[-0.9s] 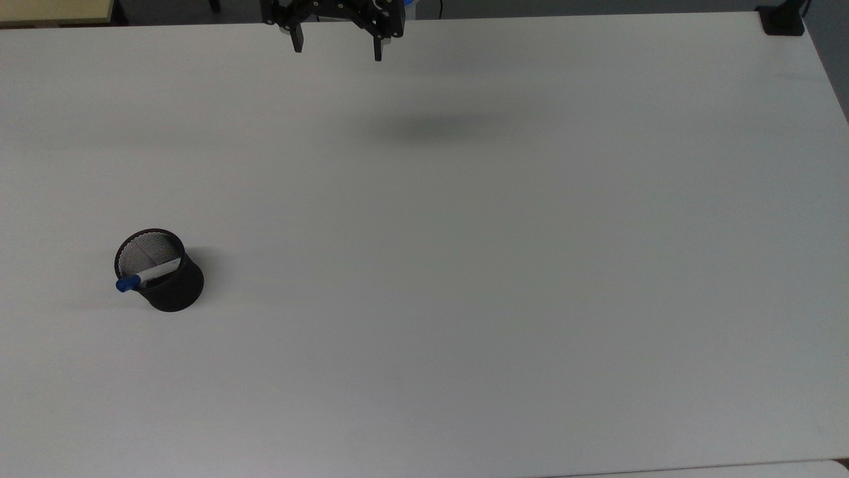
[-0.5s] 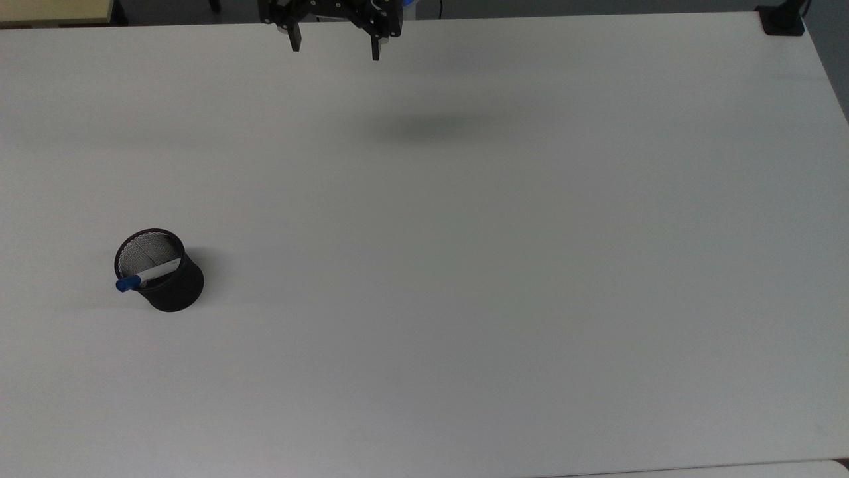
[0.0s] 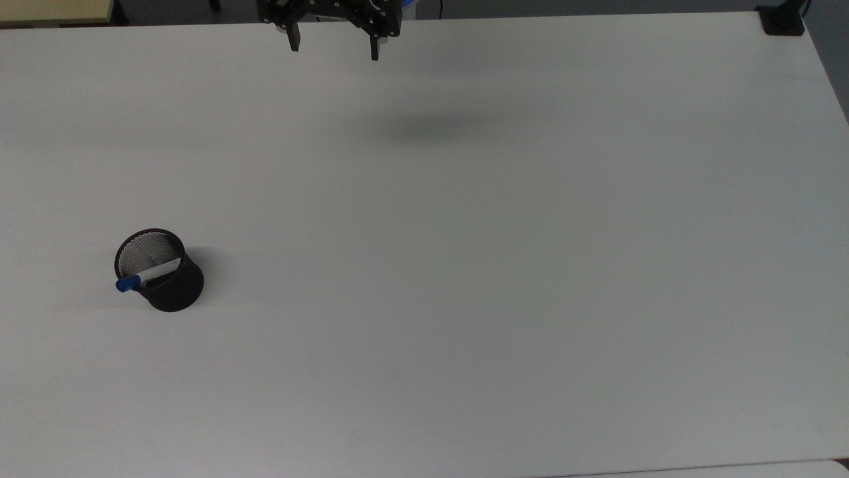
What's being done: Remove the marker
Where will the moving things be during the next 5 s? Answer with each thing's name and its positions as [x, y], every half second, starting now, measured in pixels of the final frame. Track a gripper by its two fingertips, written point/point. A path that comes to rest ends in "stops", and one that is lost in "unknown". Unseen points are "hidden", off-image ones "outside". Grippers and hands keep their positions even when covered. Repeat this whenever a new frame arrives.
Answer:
white marker with blue cap: [150, 274] [150, 274] [150, 274] [150, 274] [150, 274] [150, 274] [150, 274] [150, 274] [139, 272] [130, 270] [125, 240]
gripper: [299, 48]/[372, 56] [298, 48]/[370, 56] [277, 52]/[350, 62] [200, 72]/[275, 84] [132, 150]/[205, 168] [91, 197]/[161, 218] [87, 249]/[150, 272] [89, 271]/[139, 291] [103, 285]/[120, 292] [101, 287]/[113, 292] [76, 257]/[89, 262]

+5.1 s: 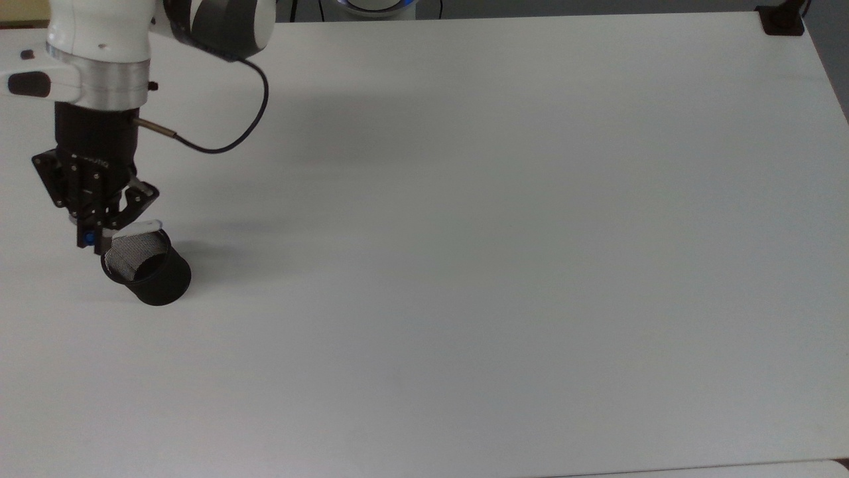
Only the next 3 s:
white marker with blue cap: [123, 231] [205, 224] [268, 238] [311, 262] [313, 262] [301, 259] [306, 260]
gripper: [84, 246]/[97, 251] [177, 246]/[190, 250] [268, 264]/[281, 266] [288, 277]/[317, 280] [302, 248]/[367, 255] [330, 122]/[401, 130] [332, 42]/[406, 51]

